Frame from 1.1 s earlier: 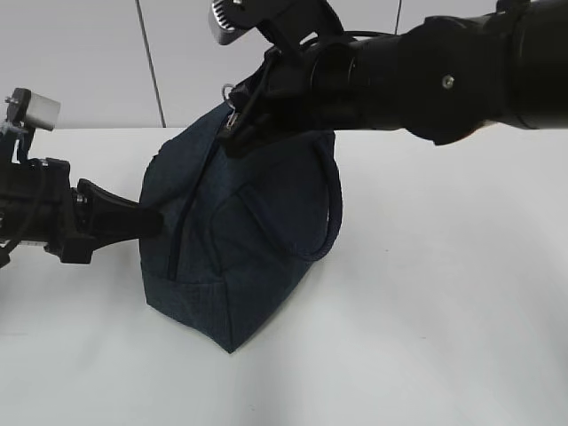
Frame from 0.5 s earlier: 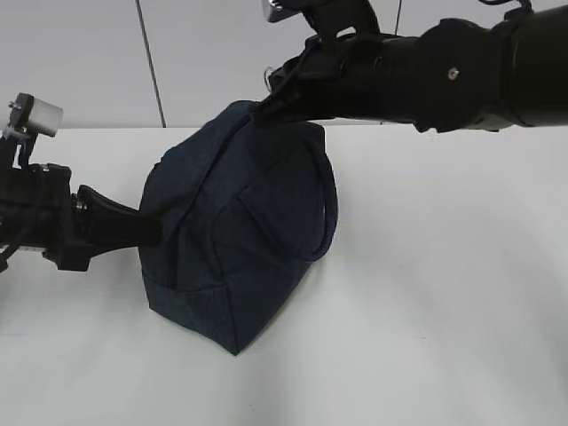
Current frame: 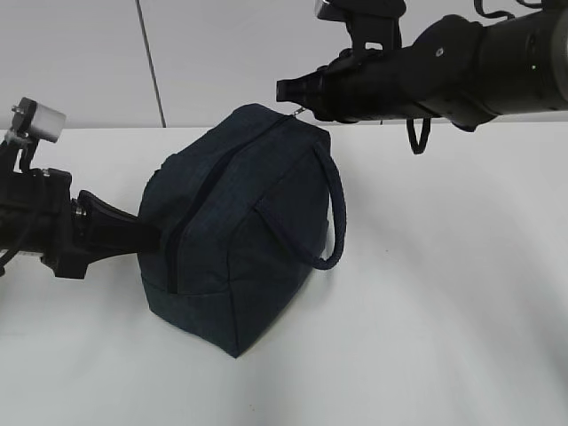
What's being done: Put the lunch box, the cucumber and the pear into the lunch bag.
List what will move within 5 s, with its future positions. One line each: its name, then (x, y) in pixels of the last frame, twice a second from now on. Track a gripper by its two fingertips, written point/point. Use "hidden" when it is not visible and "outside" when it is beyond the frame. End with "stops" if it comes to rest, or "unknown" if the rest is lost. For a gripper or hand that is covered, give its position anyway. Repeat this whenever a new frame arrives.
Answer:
robot's left gripper: (162, 241)/(162, 241) (161, 240)/(161, 240) (161, 238)/(162, 238) (158, 234)/(166, 242) (128, 227)/(140, 238) outside/(12, 218) outside outside stops
robot's right gripper: (311, 99)/(311, 99) (335, 143)/(335, 143) (319, 170)/(319, 170) (313, 139)/(332, 165) (324, 74)/(345, 96) (417, 175)/(453, 179) outside outside outside stops

